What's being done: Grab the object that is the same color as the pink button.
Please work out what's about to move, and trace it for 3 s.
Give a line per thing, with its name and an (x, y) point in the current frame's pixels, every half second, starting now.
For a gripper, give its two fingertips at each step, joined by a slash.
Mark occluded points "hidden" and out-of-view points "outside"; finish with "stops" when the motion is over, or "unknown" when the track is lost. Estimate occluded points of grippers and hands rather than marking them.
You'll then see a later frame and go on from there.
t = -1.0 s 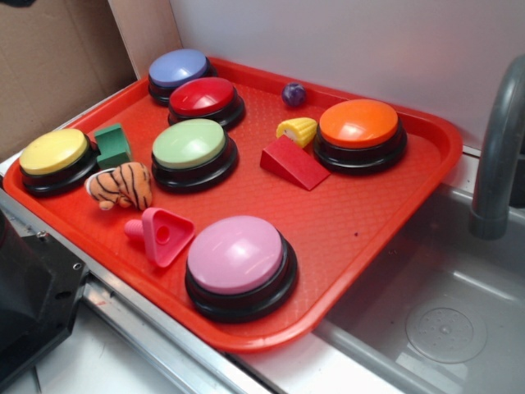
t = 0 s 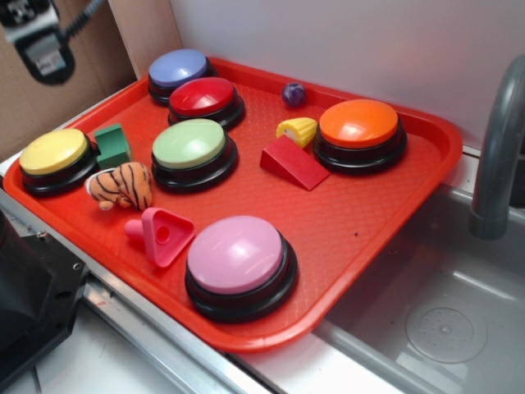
pink triangular plastic toy: (162, 236) (162, 236) (162, 236) (163, 234) (171, 228) (186, 222) (188, 215)
robot's right gripper: (58, 33)/(74, 67) (129, 97)/(118, 142) (170, 157)/(139, 203) (187, 188)/(145, 237) (204, 203)/(164, 251) (219, 211)/(182, 252) (223, 207)/(186, 249)

